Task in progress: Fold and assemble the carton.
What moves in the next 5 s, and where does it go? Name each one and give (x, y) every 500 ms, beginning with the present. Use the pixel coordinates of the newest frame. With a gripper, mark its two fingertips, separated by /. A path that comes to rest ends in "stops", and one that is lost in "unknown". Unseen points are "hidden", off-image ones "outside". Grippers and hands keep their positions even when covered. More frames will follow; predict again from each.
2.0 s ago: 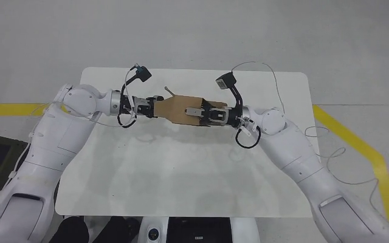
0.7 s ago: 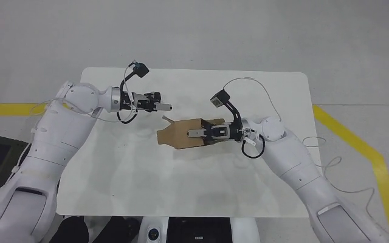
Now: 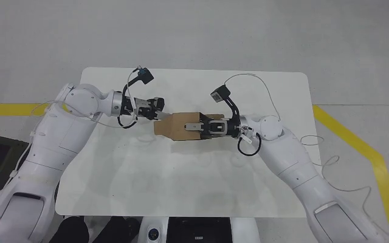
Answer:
brown cardboard carton: (188, 126) (192, 122) (200, 117) (198, 118) (196, 118) (190, 119) (192, 123) (198, 128) (200, 130) stops
robot's left gripper: (164, 105)/(172, 119) (162, 104)/(171, 118) (161, 99)/(168, 112) (162, 103)/(172, 116) (160, 103)/(169, 115) (165, 107)/(173, 121) (164, 107)/(172, 120) (158, 97)/(167, 117) (166, 103)/(172, 137) (176, 112)/(181, 150) (185, 113)/(191, 150)
robot's right gripper: (184, 126)/(184, 126) (186, 123)/(186, 123) (197, 116)/(197, 116) (192, 119)/(192, 119) (190, 118)/(190, 118) (183, 118)/(183, 118) (181, 119)/(181, 119) (191, 127)/(191, 127) (191, 129)/(192, 130) (203, 125)/(203, 131) (214, 132)/(216, 134)

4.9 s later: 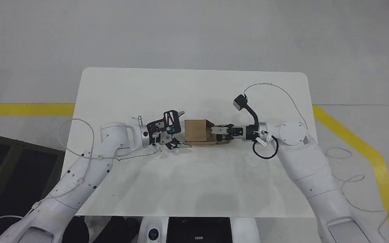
robot's left gripper: (183, 112)/(190, 149) (187, 114)/(193, 150) (189, 113)/(195, 148) (189, 113)/(195, 148) (190, 115)/(195, 150) stops
robot's right gripper: (212, 130)/(214, 133) (217, 140)/(218, 139) (215, 144)/(215, 144) (213, 144)/(213, 144) (205, 138)/(205, 138) (202, 137)/(202, 137) (211, 131)/(211, 131) (214, 129)/(214, 129) (206, 131)/(206, 131) (198, 135)/(198, 135) (197, 133)/(197, 133)

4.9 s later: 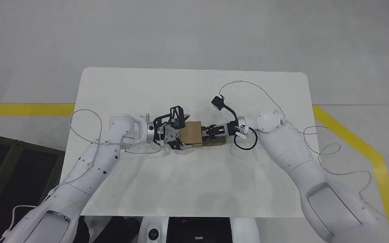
robot's right gripper: (196, 135)/(196, 135) (208, 130)/(209, 130) (224, 136)/(226, 136) (228, 142)/(232, 144) (223, 139)/(228, 141) (217, 135)/(221, 136) (207, 131)/(211, 132) (205, 129)/(207, 129) (204, 132)/(205, 132) (204, 134)/(206, 134) (204, 137)/(206, 138)

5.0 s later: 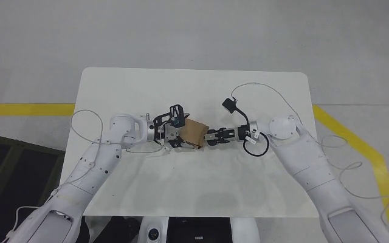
robot's left gripper: (188, 115)/(193, 149) (188, 115)/(193, 149) (188, 115)/(193, 149) (188, 115)/(193, 149) (188, 115)/(193, 149) (186, 111)/(192, 145) (167, 91)/(177, 122) (150, 64)/(166, 92) (147, 56)/(164, 84) stops
robot's right gripper: (204, 137)/(206, 138) (205, 138)/(207, 139) (204, 137)/(206, 137) (199, 135)/(201, 135) (200, 134)/(203, 135) (213, 129)/(217, 127) (228, 130)/(232, 111) (252, 104)/(266, 79) (258, 97)/(277, 70) stops

